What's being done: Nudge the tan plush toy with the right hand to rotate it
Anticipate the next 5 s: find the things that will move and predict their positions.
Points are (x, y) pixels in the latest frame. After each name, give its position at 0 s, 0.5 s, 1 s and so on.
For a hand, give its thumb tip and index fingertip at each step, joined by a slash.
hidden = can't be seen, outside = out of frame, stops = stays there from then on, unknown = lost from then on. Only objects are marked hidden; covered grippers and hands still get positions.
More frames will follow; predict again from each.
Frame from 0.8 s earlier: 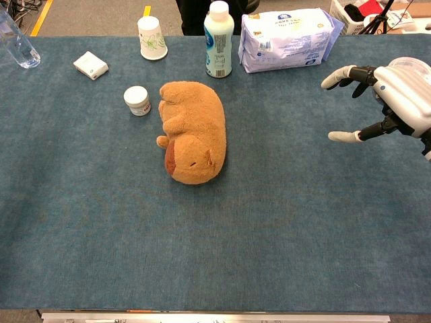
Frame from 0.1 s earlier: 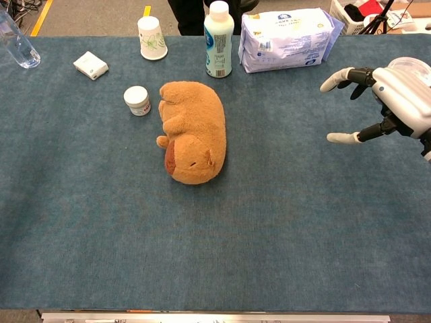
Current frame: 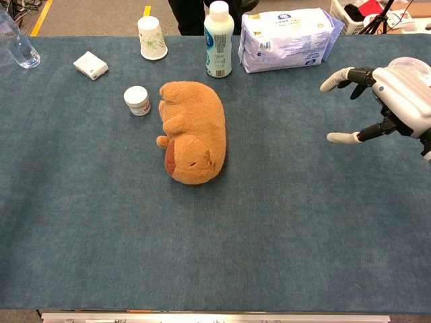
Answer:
right robot hand: (329, 137)/(322, 90) (323, 103)/(304, 75) (321, 68)/(283, 54) (294, 62)/(255, 40) (263, 67)/(230, 50) (255, 84)/(220, 71) (250, 91)/(214, 81) (257, 72)/(221, 57) (241, 98)/(205, 87) (250, 82)/(214, 68) (246, 84)/(208, 72)

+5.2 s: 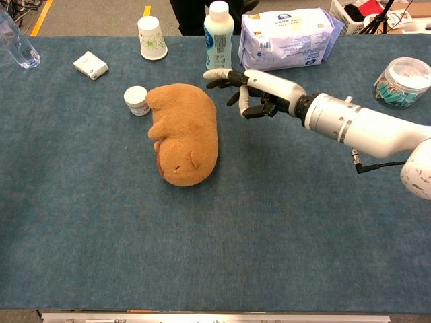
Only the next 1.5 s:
right robot hand: (244, 87)/(205, 75) (305, 41)/(253, 24) (380, 59)/(349, 38) (421, 74)/(397, 51)

